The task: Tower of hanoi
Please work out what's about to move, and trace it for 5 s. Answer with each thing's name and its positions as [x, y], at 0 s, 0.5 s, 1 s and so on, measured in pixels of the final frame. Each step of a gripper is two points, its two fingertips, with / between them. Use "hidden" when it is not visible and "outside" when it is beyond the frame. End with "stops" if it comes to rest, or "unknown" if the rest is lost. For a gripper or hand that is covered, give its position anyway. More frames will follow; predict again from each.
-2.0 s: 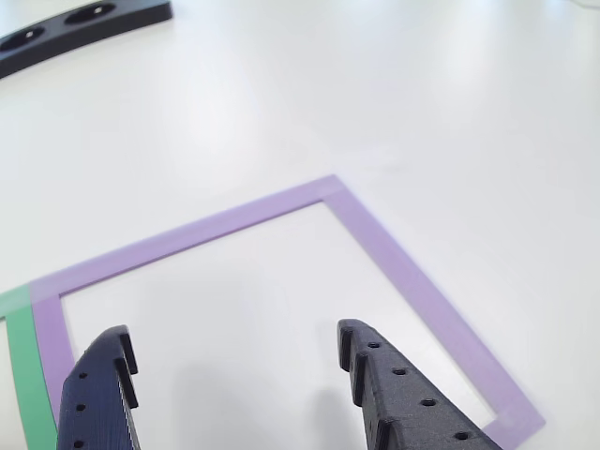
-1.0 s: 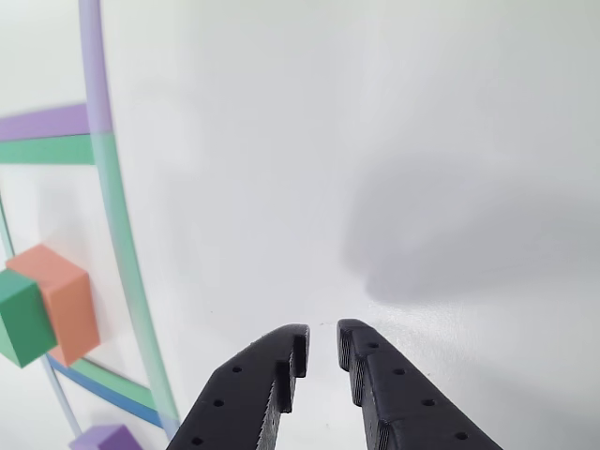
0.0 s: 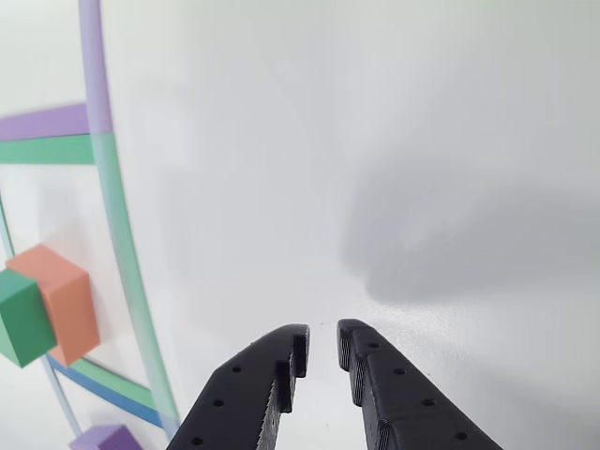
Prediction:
green cube: [19, 318] [13, 300] [37, 264] [82, 216] [143, 185] [215, 164] [226, 129] [172, 186] [182, 277] [200, 328] [213, 343]
small blue cube: hidden [82, 448] [78, 432] [73, 404] [73, 343] [77, 259] [32, 184] hidden hidden hidden hidden
salmon orange block: [53, 304] [47, 288] [75, 258] [124, 219] [174, 193] [226, 177] [223, 147] [171, 213] [179, 313] [195, 367] [206, 388]
black robot gripper: [300, 329]/[348, 324] [300, 329]/[348, 324] [300, 329]/[348, 324] [300, 329]/[348, 324] [299, 329]/[348, 324] [298, 328]/[348, 324] [252, 326]/[348, 324] [118, 332]/[348, 324] [65, 339]/[348, 324] stops

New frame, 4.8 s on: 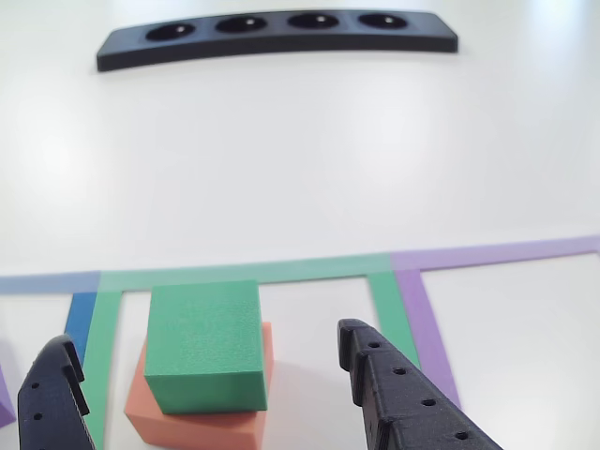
green cube: [206, 347] [224, 337] [256, 345] [271, 351] stops
small blue cube: hidden hidden hidden hidden hidden [0, 429] [38, 314] hidden hidden hidden hidden
salmon orange block: [201, 390] [214, 385] [240, 392] [253, 389] [255, 385] [258, 425] [209, 274] hidden hidden hidden hidden
black robot gripper: [65, 339]/[348, 324] [65, 339]/[348, 324] [82, 336]/[348, 324] [175, 326]/[349, 324] [197, 324]/[350, 324] stops

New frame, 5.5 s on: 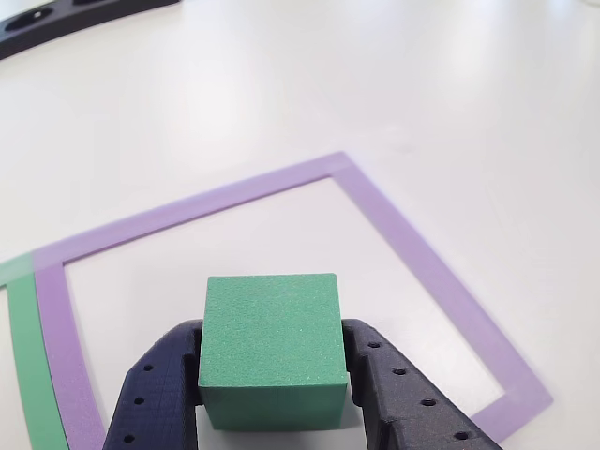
green cube: [273, 352] [328, 300] [383, 248] [438, 196] [502, 238] [566, 280] hidden hidden hidden hidden hidden
small blue cube: hidden hidden hidden [13, 279] [101, 236] [190, 193] [217, 226] [211, 295] [205, 328] [214, 355] [251, 364]
salmon orange block: hidden hidden hidden [192, 234] [285, 232] [377, 230] [441, 289] [485, 371] [523, 417] [574, 446] [590, 443]
black robot gripper: [197, 324]/[350, 324] [228, 326]/[349, 324] [260, 327]/[348, 324] [292, 328]/[348, 324] [234, 327]/[348, 324] [176, 327]/[348, 324] [92, 337]/[348, 324] [29, 349]/[348, 324] [25, 350]/[348, 324] [25, 350]/[348, 324] [66, 340]/[348, 324]

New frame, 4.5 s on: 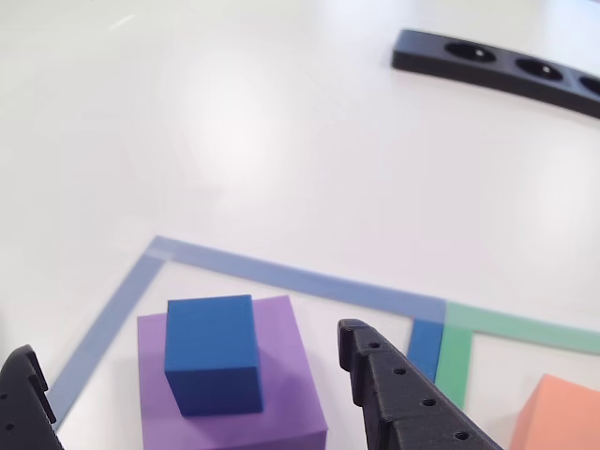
green cube: hidden hidden hidden hidden hidden hidden [558, 372] [442, 287] [321, 272] [261, 333] [259, 401]
small blue cube: [214, 355] [251, 364] [278, 368] [287, 354] [292, 344] stops
salmon orange block: [574, 446] [590, 443] [598, 442] [598, 438] [598, 434] hidden [400, 367] [273, 322] [115, 347] [11, 411] [0, 448]
black robot gripper: [25, 350]/[348, 324] [66, 340]/[348, 324] [134, 330]/[348, 324] [202, 326]/[349, 324] [236, 324]/[351, 324] stops

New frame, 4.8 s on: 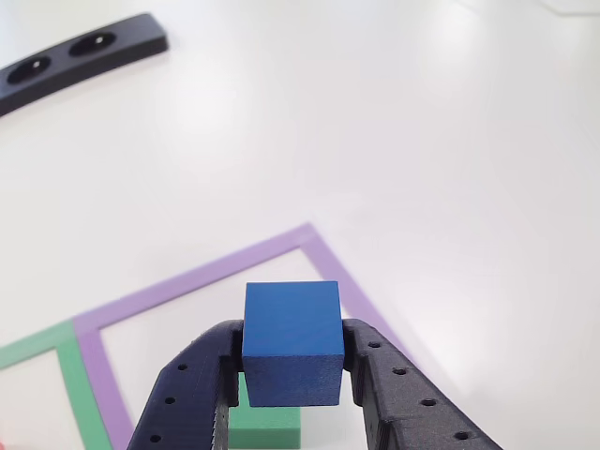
green cube: [257, 397] [262, 407] [267, 408] [274, 395] [276, 392] [276, 408] [320, 448] [413, 279] [457, 205] [474, 267] [507, 347]
small blue cube: [292, 344] [292, 344] [292, 344] [292, 344] [292, 352] [291, 370] [337, 435] [428, 275] [469, 198] [494, 259] [535, 335]
salmon orange block: [0, 448] hidden hidden hidden hidden hidden hidden [186, 328] [262, 236] [235, 287] [213, 365]
black robot gripper: [236, 324]/[351, 324] [236, 324]/[351, 324] [236, 324]/[351, 324] [236, 324]/[351, 324] [213, 325]/[350, 324] [155, 327]/[348, 324] [145, 327]/[348, 324] [292, 328]/[348, 324] [242, 325]/[348, 324] [115, 333]/[348, 324] [31, 349]/[348, 324]

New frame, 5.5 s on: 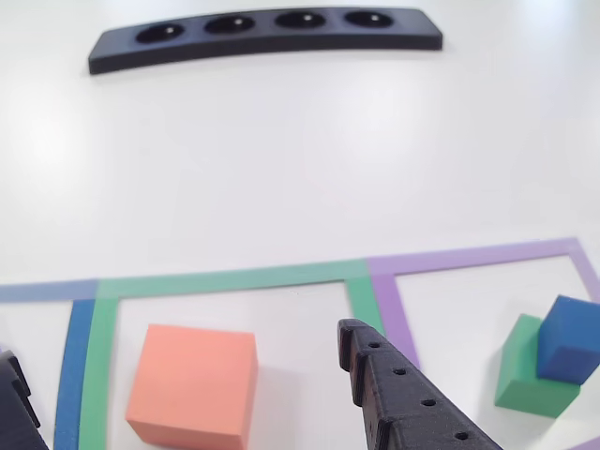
green cube: [542, 367] [561, 345] [579, 324] [597, 311] hidden hidden hidden hidden hidden hidden [565, 448]
small blue cube: [572, 340] hidden hidden hidden hidden hidden hidden hidden hidden hidden [590, 448]
salmon orange block: [193, 390] [181, 369] [169, 348] [160, 337] [179, 348] [202, 357] [225, 364] [246, 359] [256, 355] stops
black robot gripper: [7, 355]/[348, 324] [5, 356]/[348, 324] [3, 357]/[348, 324] [2, 358]/[348, 324] [8, 355]/[348, 324] [36, 347]/[348, 324] [95, 334]/[348, 324] [143, 327]/[349, 324] [160, 326]/[350, 324] stops

